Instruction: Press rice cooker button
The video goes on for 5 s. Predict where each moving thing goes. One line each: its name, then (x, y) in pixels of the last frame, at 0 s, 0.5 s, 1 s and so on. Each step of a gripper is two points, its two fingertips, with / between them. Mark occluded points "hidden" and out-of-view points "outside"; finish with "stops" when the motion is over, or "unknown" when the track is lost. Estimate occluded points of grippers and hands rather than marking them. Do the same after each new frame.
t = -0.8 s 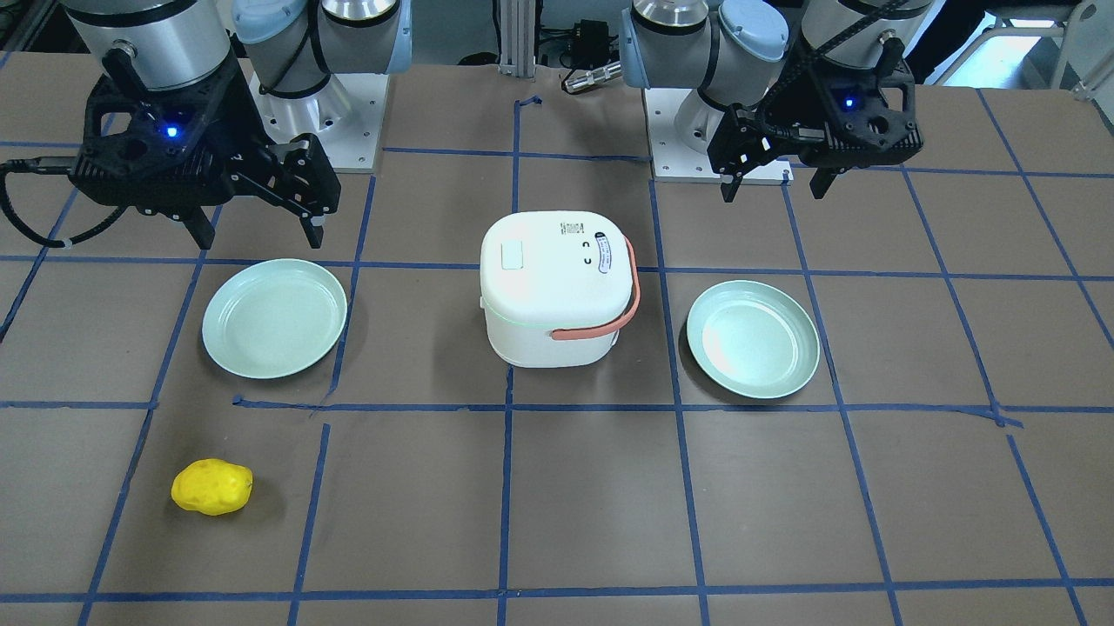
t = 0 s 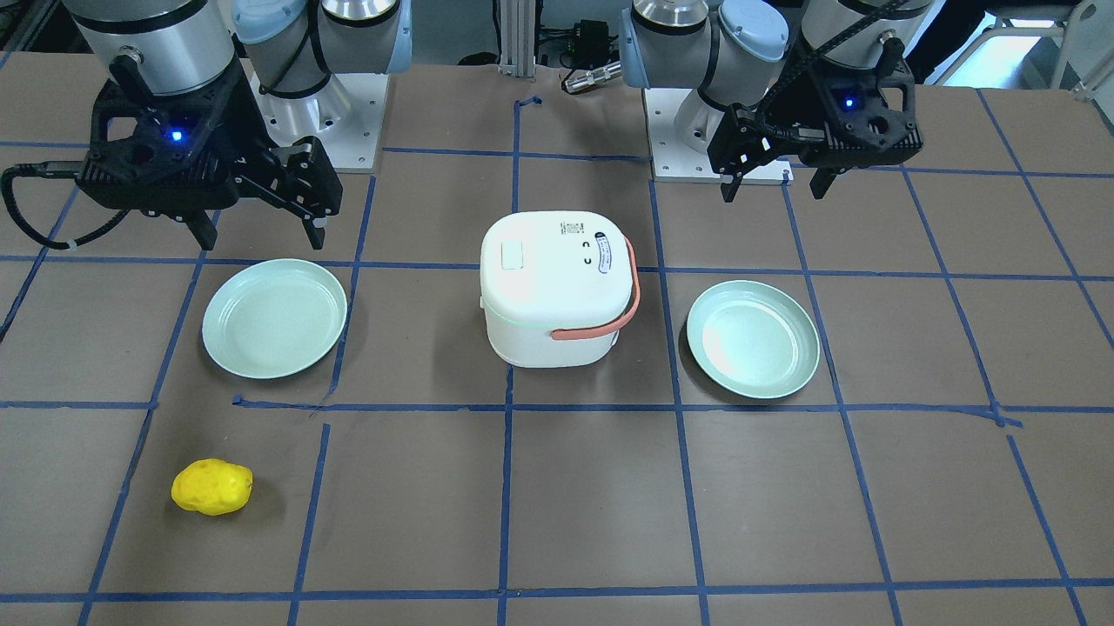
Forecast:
robot's right gripper: (313, 245)/(213, 244) (316, 244)/(217, 242) (334, 245)/(265, 243) (378, 248)/(378, 248) (462, 264)/(461, 264) (501, 253)/(501, 253) (503, 255)/(503, 255) stops

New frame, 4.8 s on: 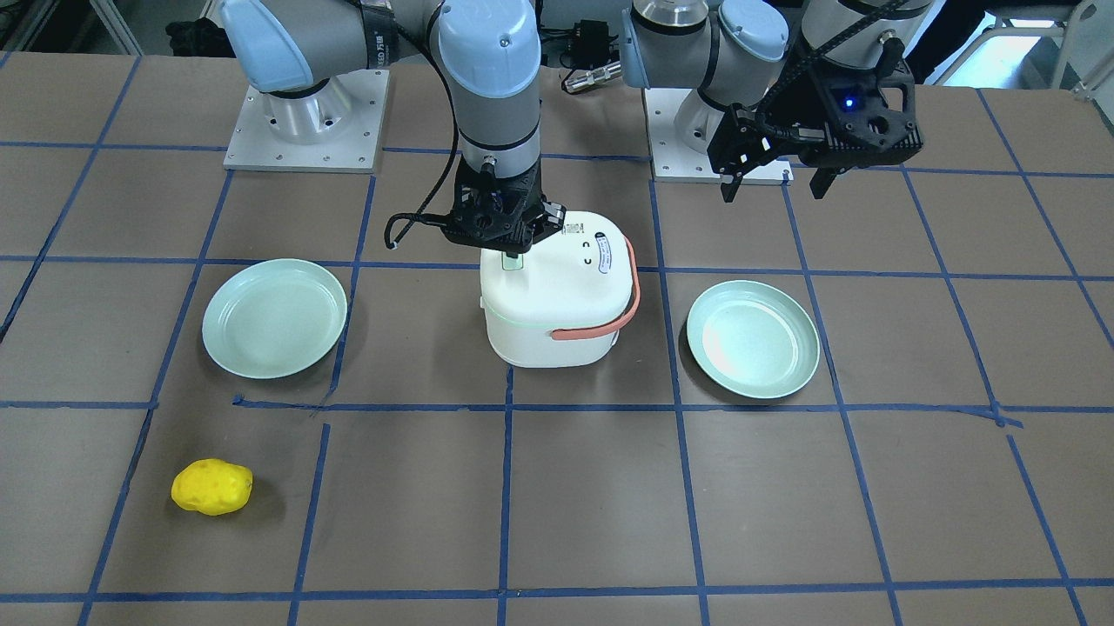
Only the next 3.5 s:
white rice cooker lid: (555, 264) (555, 264) (555, 264) (563, 254) (574, 242) (584, 229) (607, 221) (634, 216)
robot's right gripper: (510, 256)/(510, 256) (508, 258)/(508, 258) (508, 258)/(508, 258) (507, 258)/(507, 258) (501, 259)/(499, 259) (484, 250)/(422, 242) (402, 239)/(310, 237) (328, 244)/(227, 248)

